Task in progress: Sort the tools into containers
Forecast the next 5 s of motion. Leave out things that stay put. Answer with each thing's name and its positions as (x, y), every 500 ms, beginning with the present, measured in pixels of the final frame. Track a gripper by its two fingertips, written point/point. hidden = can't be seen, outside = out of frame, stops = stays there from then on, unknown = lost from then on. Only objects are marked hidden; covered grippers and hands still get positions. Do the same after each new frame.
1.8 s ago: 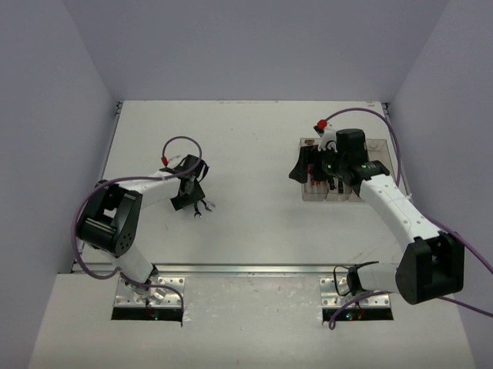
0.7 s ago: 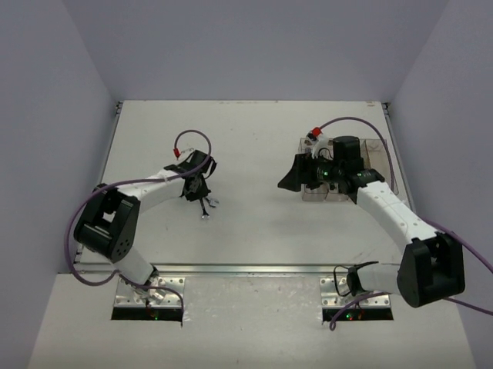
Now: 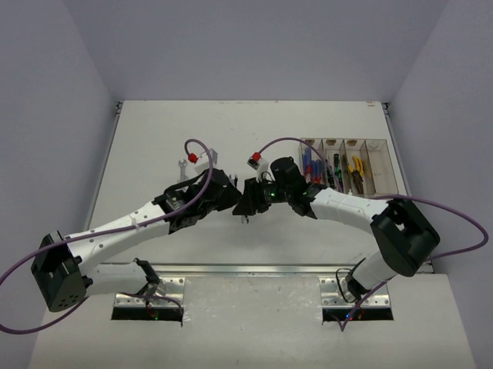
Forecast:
small silver wrench: (240, 199) (273, 178) hidden hidden (376, 172) stops
small silver wrench: (182, 178) (182, 178) hidden (182, 178) (182, 178) (182, 178) (182, 178) (182, 178) (182, 183) (206, 183) (245, 188)
robot's left gripper: (238, 194)/(239, 194) (208, 178)/(235, 168) (204, 188)/(231, 185) (205, 194)/(232, 193) (193, 187)/(219, 180) (174, 173)/(194, 167) (175, 174)/(186, 173) (179, 172)/(181, 172) (179, 176)/(180, 176) (214, 171)/(215, 170) (242, 178)/(243, 178)
robot's right gripper: (233, 212)/(238, 210) (270, 188)/(270, 188) (371, 156)/(371, 156) (374, 167)/(385, 164) (318, 156)/(345, 151) (286, 189)/(306, 184) (283, 193)/(300, 186) (283, 194)/(299, 186) (280, 195)/(294, 187) (242, 212)/(252, 202) (237, 195)/(237, 195)

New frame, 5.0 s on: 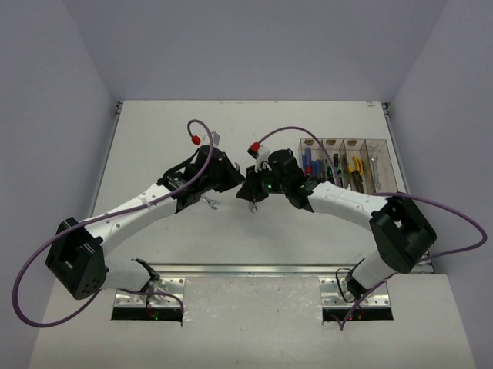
small silver wrench: (245, 188) hidden (378, 174) stops
large silver wrench: (197, 193) (197, 193) hidden (197, 193) (197, 193) (197, 193) (196, 197) (202, 211) (223, 203) (253, 194) (356, 178)
robot's left gripper: (242, 178)/(243, 178) (194, 166)/(221, 159) (194, 197)/(221, 197) (199, 198)/(225, 194) (183, 192)/(202, 178) (189, 198)/(201, 187) (196, 197)/(196, 197) (201, 210)/(202, 209) (220, 202)/(221, 201) (203, 186)/(227, 175) (183, 195)/(210, 193)
robot's right gripper: (237, 195)/(237, 195) (339, 158)/(339, 158) (380, 172)/(381, 172) (374, 163)/(394, 162) (308, 166)/(334, 166) (302, 165)/(327, 164) (298, 167)/(322, 165) (243, 212)/(258, 203) (219, 217)/(230, 212) (252, 200)/(252, 200) (365, 162)/(365, 162)

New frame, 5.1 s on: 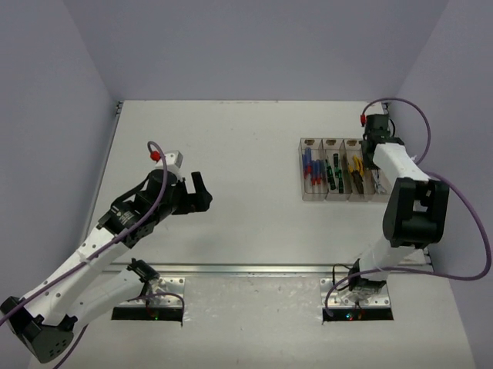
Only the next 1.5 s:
robot's left gripper: (183, 197)/(211, 197) (189, 198)/(215, 200) (170, 189)/(197, 186) (136, 172)/(167, 166)
robot's right gripper: (376, 166)/(376, 166) (375, 163)/(388, 160) (365, 140)/(397, 144) (347, 194)/(378, 194)

